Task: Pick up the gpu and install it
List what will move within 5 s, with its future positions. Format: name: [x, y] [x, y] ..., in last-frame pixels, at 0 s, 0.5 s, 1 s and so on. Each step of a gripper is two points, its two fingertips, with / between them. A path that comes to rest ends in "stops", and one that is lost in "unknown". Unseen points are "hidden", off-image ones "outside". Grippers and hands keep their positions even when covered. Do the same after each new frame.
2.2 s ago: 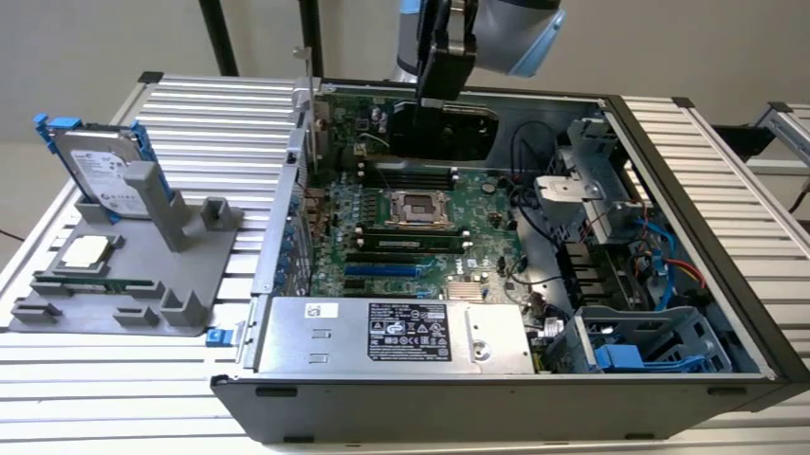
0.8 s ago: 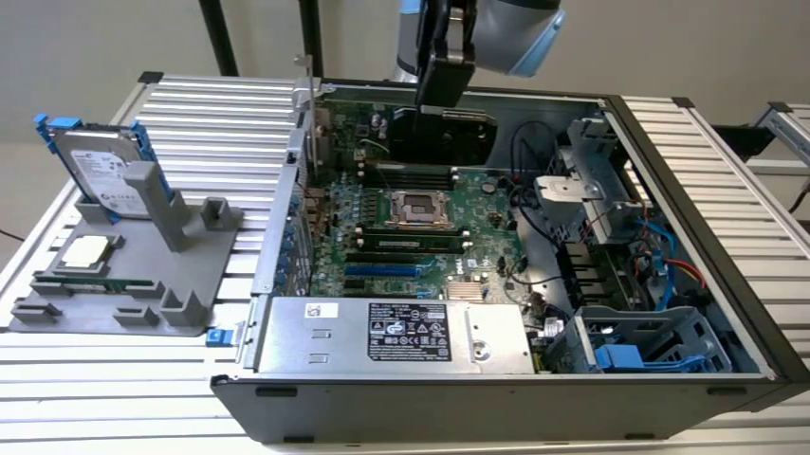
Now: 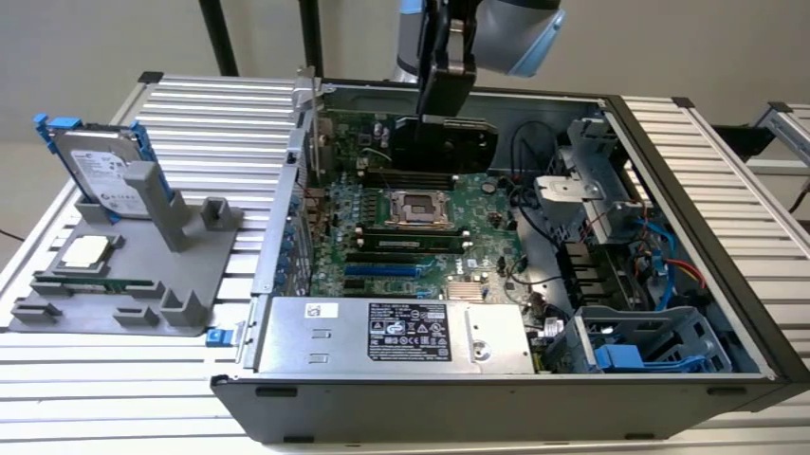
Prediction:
graphics card with black cooler: [404, 142] [404, 143] [405, 145] [406, 147] [407, 149] [408, 150] [410, 152] [411, 154] [413, 155] stops
gripper: [427, 134]/[427, 134] [428, 140]/[428, 140] [428, 141]/[428, 141] [428, 141]/[428, 141] [428, 143]/[428, 143] [428, 144]/[428, 144] [429, 146]/[429, 146] [431, 148]/[431, 148] [434, 150]/[434, 150] [437, 151]/[437, 151] [439, 153]/[439, 153]

